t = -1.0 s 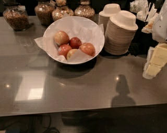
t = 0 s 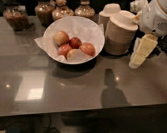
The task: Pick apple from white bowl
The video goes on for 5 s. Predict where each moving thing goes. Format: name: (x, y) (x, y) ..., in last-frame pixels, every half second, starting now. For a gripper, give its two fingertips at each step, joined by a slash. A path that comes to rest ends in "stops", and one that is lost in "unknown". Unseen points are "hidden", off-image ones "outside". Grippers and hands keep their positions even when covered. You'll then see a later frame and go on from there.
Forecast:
robot gripper: (133, 66)/(132, 20) (122, 60)/(120, 16) (112, 53)/(109, 12) (98, 48)/(95, 9) (78, 43)/(77, 9) (67, 41)/(66, 10) (62, 43)/(60, 15) (61, 46)/(60, 19) (60, 47)/(61, 25) (60, 49)/(62, 27) (60, 50)/(63, 29)

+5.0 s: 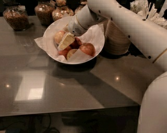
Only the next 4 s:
yellow-red apple: (62, 38) (62, 38) (61, 38) (60, 38) (60, 39) (59, 36) (59, 29) (65, 25) (70, 21)
robot gripper: (60, 50)/(63, 29) (58, 49)/(61, 30) (56, 48)/(60, 31) (56, 46)/(59, 32) (56, 45)/(58, 34) (55, 43)/(58, 31) (54, 36)/(56, 22) (60, 32)/(61, 17) (67, 29)/(67, 11)

